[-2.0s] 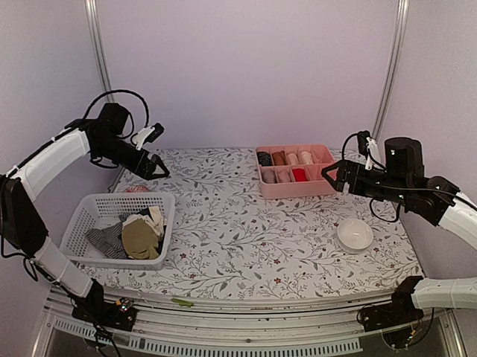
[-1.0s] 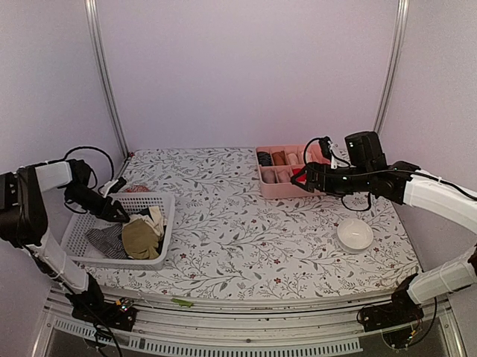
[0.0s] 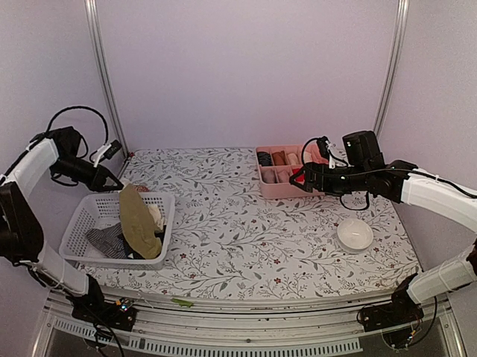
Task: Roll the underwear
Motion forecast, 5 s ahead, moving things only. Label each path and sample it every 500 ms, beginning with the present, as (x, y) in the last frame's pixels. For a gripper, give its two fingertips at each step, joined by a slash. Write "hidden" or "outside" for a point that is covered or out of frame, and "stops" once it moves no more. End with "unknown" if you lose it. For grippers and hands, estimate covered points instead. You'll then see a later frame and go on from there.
olive underwear with cream waistband: (139, 223) (164, 162) (231, 224) (219, 287) (219, 287) (224, 282) (246, 263) (262, 248) (262, 248) (264, 248) (261, 234)
robot's left gripper: (122, 187)/(122, 187) (160, 128)/(160, 128) (188, 165)/(185, 173) (175, 176)/(175, 202) (173, 179)/(174, 204) (171, 176)/(173, 203) (201, 195)/(200, 218) (222, 207)/(224, 218) (220, 214)/(225, 222) (223, 220)/(228, 225) (224, 213)/(224, 213)
robot's right gripper: (290, 180)/(312, 185) (296, 173)/(318, 178) (309, 178)/(330, 184) (285, 222)/(302, 224) (226, 280)/(234, 277) (241, 272)/(246, 270) (275, 232)/(284, 229) (294, 261)/(303, 261) (282, 259)/(288, 261) (287, 250)/(287, 250) (291, 227)/(292, 227)

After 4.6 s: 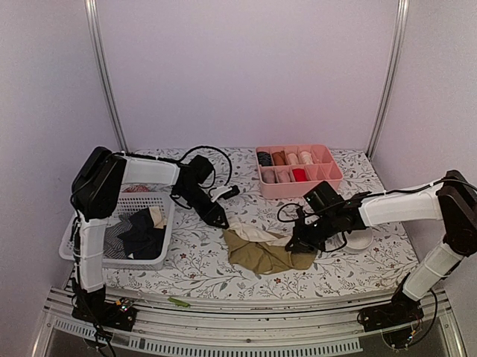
olive underwear with cream waistband: (264, 248) (260, 231) (256, 213) (255, 211) (260, 235) (263, 251) (260, 249) (247, 249) (251, 256) (254, 270) (255, 266)
robot's left gripper: (223, 222)/(227, 227) (221, 198)/(221, 198) (207, 164)/(207, 164) (215, 162)/(216, 165) (200, 183)/(205, 192) (222, 249)/(222, 258) (218, 230)/(220, 238) (217, 211)/(220, 222) (218, 216)/(221, 226) (225, 233)/(225, 242) (228, 234)/(230, 241)
robot's right gripper: (287, 248)/(287, 248) (293, 212)/(294, 212) (308, 161)/(309, 161) (311, 194)/(322, 197) (305, 221)/(319, 225) (288, 242)/(298, 243) (281, 257)/(291, 257) (258, 241)/(270, 243) (255, 246)/(264, 246) (262, 271)/(272, 271) (284, 225)/(293, 226)

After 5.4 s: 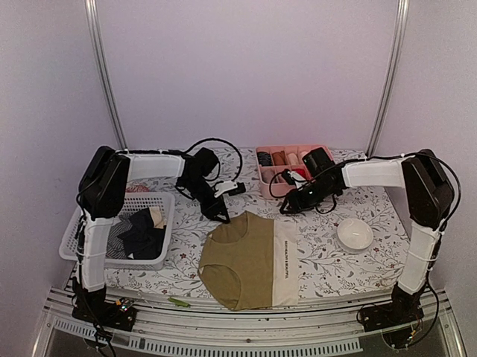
olive underwear with cream waistband: (251, 261) (251, 261) (251, 261) (251, 261) (251, 261) (251, 261) (254, 258) (260, 249) stops
robot's left gripper: (226, 214)/(228, 222) (236, 204)/(238, 212) (242, 207)/(244, 213) (240, 207)/(242, 213) (232, 205)/(235, 211) (236, 212)/(238, 222) (239, 215)/(239, 215) (241, 189)/(242, 192) (247, 199)/(249, 207) (250, 205)/(252, 212) (255, 209)/(255, 209)
robot's right gripper: (281, 212)/(288, 210) (283, 223)/(289, 220) (282, 223)/(287, 219) (288, 224)/(292, 221) (293, 225)/(294, 224) (293, 224)/(293, 224) (295, 223)/(296, 222) (300, 205)/(301, 205) (301, 208)/(301, 207) (302, 210)/(302, 209) (302, 212)/(302, 211)

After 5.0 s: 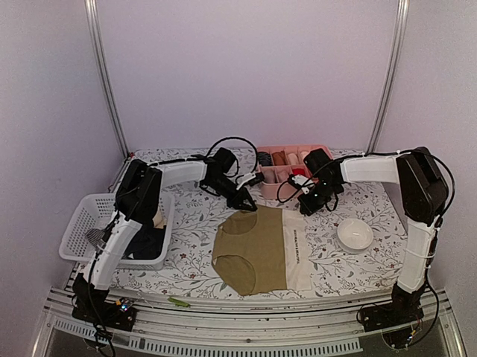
olive underwear with cream waistband: (262, 248) (262, 249) (260, 258) (253, 243) (251, 240) (255, 244) (256, 245) (255, 245) (252, 244) stops
robot's left gripper: (255, 208)/(255, 209) (250, 206)/(250, 206) (246, 252)/(246, 252) (241, 228)/(241, 228) (237, 227)/(237, 227) (235, 247)/(235, 247) (236, 255)/(236, 255) (231, 255)/(231, 260) (218, 205)/(219, 212) (207, 221)/(210, 227) (196, 219)/(198, 227)
robot's right gripper: (302, 212)/(302, 211) (304, 210)/(304, 210) (300, 243)/(301, 243) (284, 237)/(284, 237) (293, 231)/(294, 230) (295, 242)/(296, 242) (295, 255)/(296, 255) (292, 261)/(297, 259) (281, 241)/(288, 239) (277, 253)/(283, 252) (277, 257)/(282, 255)

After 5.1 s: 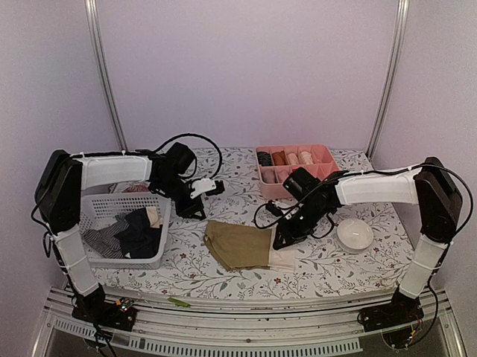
olive underwear with cream waistband: (250, 246) (250, 247) (244, 248) (244, 248) (244, 248) (244, 248) (244, 248) (244, 248) (244, 248) (244, 250) (241, 255)
robot's left gripper: (203, 210)/(205, 219) (216, 228)/(217, 236) (207, 223)/(208, 233) (207, 168)/(212, 200) (222, 242)/(216, 269) (224, 248)/(219, 271) (224, 251)/(219, 272) (224, 264)/(219, 277) (230, 265)/(226, 278) (226, 272)/(226, 272) (223, 267)/(223, 267)
robot's right gripper: (275, 247)/(279, 246) (272, 251)/(277, 250) (271, 248)/(278, 245) (274, 190)/(298, 178) (284, 248)/(290, 233) (285, 277)/(287, 265) (285, 278)/(287, 267) (281, 269)/(281, 269) stops

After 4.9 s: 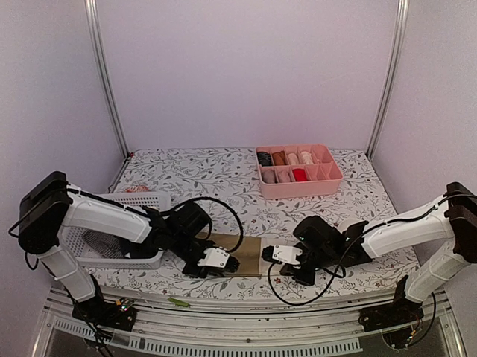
olive underwear with cream waistband: (241, 256) (240, 251) (240, 249) (240, 247) (241, 246) (242, 244) (242, 243) (242, 243) (249, 236) (246, 229) (242, 230)
robot's left gripper: (222, 274)/(222, 274) (226, 249)/(226, 249) (226, 241)/(226, 242) (228, 236)/(228, 236) (229, 234)/(229, 234) (229, 229)/(228, 234) (210, 213)/(209, 224) (202, 250)/(201, 254) (209, 231)/(209, 234) (208, 206)/(210, 213) (206, 202)/(208, 208)
robot's right gripper: (282, 273)/(282, 272) (284, 256)/(284, 255) (283, 243)/(283, 243) (283, 239)/(283, 238) (284, 239)/(284, 238) (283, 235)/(283, 235) (285, 224)/(291, 214) (281, 218)/(287, 212) (287, 223)/(292, 218) (283, 236)/(284, 235) (262, 250)/(263, 249)

